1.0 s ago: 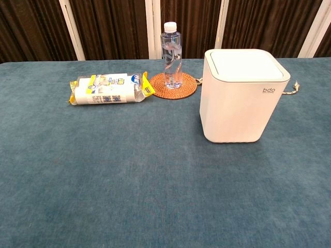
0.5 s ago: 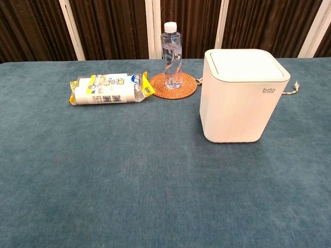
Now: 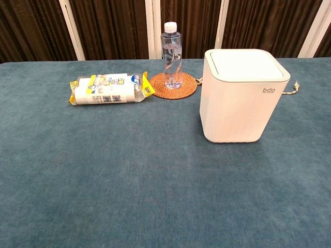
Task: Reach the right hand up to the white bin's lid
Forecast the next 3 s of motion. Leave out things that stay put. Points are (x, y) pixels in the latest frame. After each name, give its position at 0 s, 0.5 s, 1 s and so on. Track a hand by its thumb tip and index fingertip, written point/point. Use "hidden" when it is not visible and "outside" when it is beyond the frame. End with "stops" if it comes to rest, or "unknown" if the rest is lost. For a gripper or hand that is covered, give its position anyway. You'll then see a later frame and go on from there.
white bin lid: (245, 65) (245, 65) (245, 65) (245, 65) (247, 65) (248, 58) (250, 47)
black and white robot hand: outside outside (317, 75)/(273, 55) (296, 81)/(255, 64) (294, 83)/(255, 72) (295, 78)/(264, 57) (297, 69)/(278, 32)

